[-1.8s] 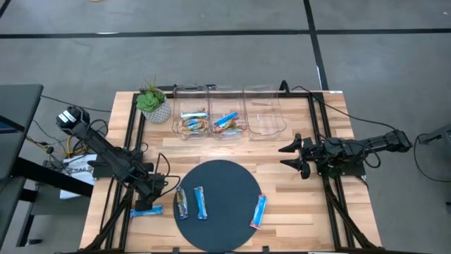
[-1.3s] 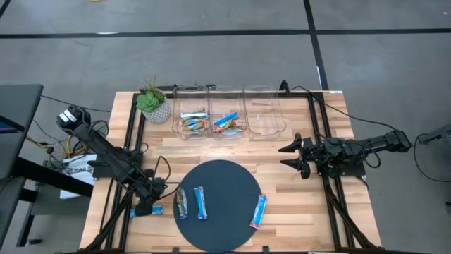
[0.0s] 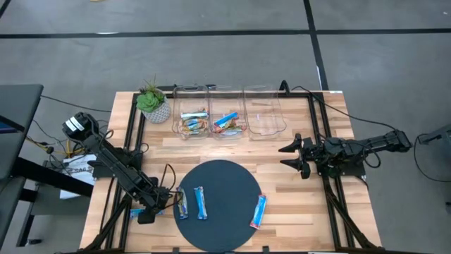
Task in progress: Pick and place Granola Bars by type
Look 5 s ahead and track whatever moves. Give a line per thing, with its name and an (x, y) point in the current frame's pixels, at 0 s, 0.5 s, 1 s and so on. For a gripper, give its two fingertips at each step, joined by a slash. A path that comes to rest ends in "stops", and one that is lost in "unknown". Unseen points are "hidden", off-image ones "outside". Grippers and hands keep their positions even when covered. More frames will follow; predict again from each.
blue granola bar: (147, 211) (147, 211) (147, 210) (147, 208) (158, 203) (182, 188) (208, 164) (221, 145) (224, 133) (224, 131) (224, 129)
robot's left gripper: (154, 202)/(153, 215) (154, 202)/(153, 213) (154, 201)/(154, 211) (156, 201)/(156, 206) (162, 203)/(163, 205) (188, 192)/(189, 194) (214, 160)/(215, 162) (227, 132)/(229, 134) (228, 126)/(230, 127) (228, 122)/(229, 124) (228, 120)/(229, 122)
robot's right gripper: (280, 161)/(278, 151) (280, 161)/(278, 151) (280, 161)/(278, 151) (280, 161)/(278, 151) (280, 161)/(278, 151) (280, 161)/(278, 151) (280, 161)/(278, 151) (280, 161)/(278, 151) (280, 160)/(278, 150) (292, 146)/(285, 141) (301, 140)/(292, 135)

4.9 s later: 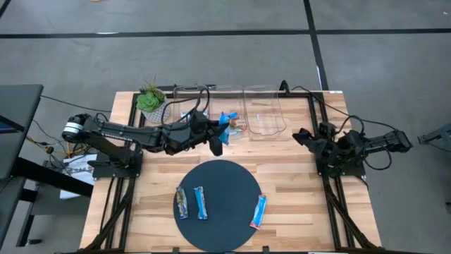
blue granola bar: (224, 129) (225, 128) (226, 128) (227, 129) (228, 130) (228, 131) (228, 131) (229, 130) (230, 127) (241, 119) (257, 105)
robot's right gripper: (301, 141)/(292, 135) (293, 139)/(287, 132) (265, 141)/(264, 131) (242, 142)/(241, 132) (228, 139)/(227, 130) (224, 138)/(223, 134) (224, 138)/(224, 135) (224, 137)/(224, 134) (225, 134)/(225, 132) (238, 122)/(239, 120) (256, 109)/(257, 108)

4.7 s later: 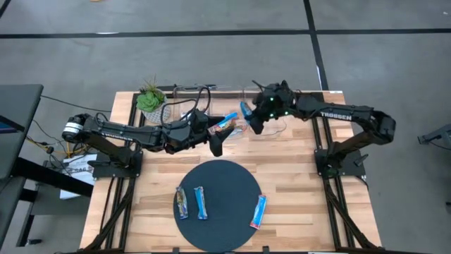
blue granola bar: (247, 114) (264, 99) (266, 105) (268, 111) (269, 116) (267, 123) (266, 129) stops
robot's right gripper: (245, 118)/(246, 117) (262, 104)/(263, 103) (266, 107)/(267, 105) (269, 112)/(270, 110) (267, 120)/(268, 118) (268, 129)/(268, 127) (268, 131)/(269, 126) (266, 127)/(267, 121) (263, 120)/(264, 114) (275, 116)/(276, 110) (279, 118)/(280, 112)

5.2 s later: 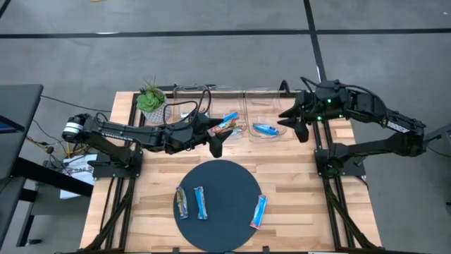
robot's left gripper: (224, 120)/(233, 130) (227, 124)/(234, 135) (229, 135)/(234, 147) (228, 136)/(233, 148) (227, 137)/(232, 149) (225, 140)/(230, 152) stops
robot's right gripper: (277, 123)/(279, 117) (268, 143)/(268, 139) (255, 179)/(256, 177) (256, 200)/(259, 198) (257, 216)/(262, 213) (256, 220)/(261, 218) (251, 226)/(255, 224) (259, 216)/(267, 213) (255, 213)/(266, 209) (255, 215)/(266, 212) (260, 214)/(265, 212)

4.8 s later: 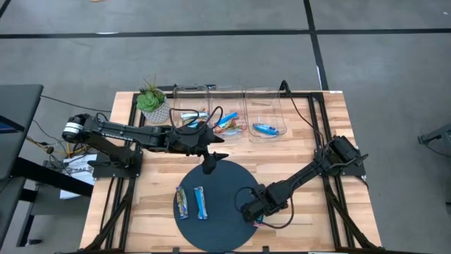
blue and pink granola bar: (259, 210) (261, 210) (261, 209) (254, 200) (246, 183) (248, 174) stops
robot's left gripper: (225, 141)/(229, 154) (225, 141)/(229, 155) (225, 141)/(229, 155) (225, 142)/(228, 155) (222, 143)/(226, 156) (216, 137)/(221, 150) stops
robot's right gripper: (257, 215)/(266, 212) (261, 213)/(265, 212) (263, 214)/(266, 213) (253, 205)/(257, 204) (241, 180)/(244, 178) (246, 155)/(249, 153) (248, 151)/(252, 148) (253, 167)/(262, 159) (248, 178)/(257, 170) stops

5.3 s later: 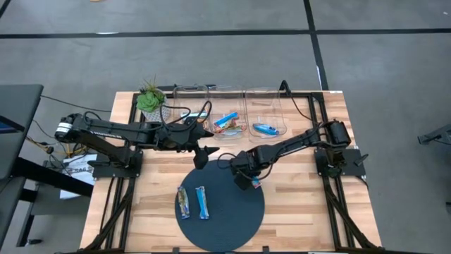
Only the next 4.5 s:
blue and pink granola bar: (250, 174) (251, 172) (250, 166) (250, 140) (249, 114) (246, 95) (236, 101) (231, 107) (228, 111) (224, 119)
robot's right gripper: (248, 176)/(251, 172) (249, 174)/(250, 173) (249, 165)/(249, 164) (249, 130)/(250, 130) (250, 98)/(251, 98) (245, 96)/(246, 95) (236, 103)/(236, 102) (228, 105)/(229, 104) (230, 114)/(230, 113) (229, 119)/(229, 119)

